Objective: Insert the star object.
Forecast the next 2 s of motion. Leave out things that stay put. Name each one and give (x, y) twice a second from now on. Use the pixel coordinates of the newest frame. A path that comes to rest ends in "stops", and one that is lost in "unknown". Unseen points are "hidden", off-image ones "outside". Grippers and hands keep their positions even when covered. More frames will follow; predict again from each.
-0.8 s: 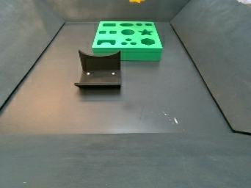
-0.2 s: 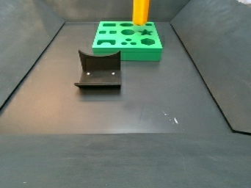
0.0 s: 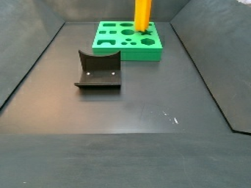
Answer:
yellow star peg: (142, 14) (147, 16) (151, 16) stops

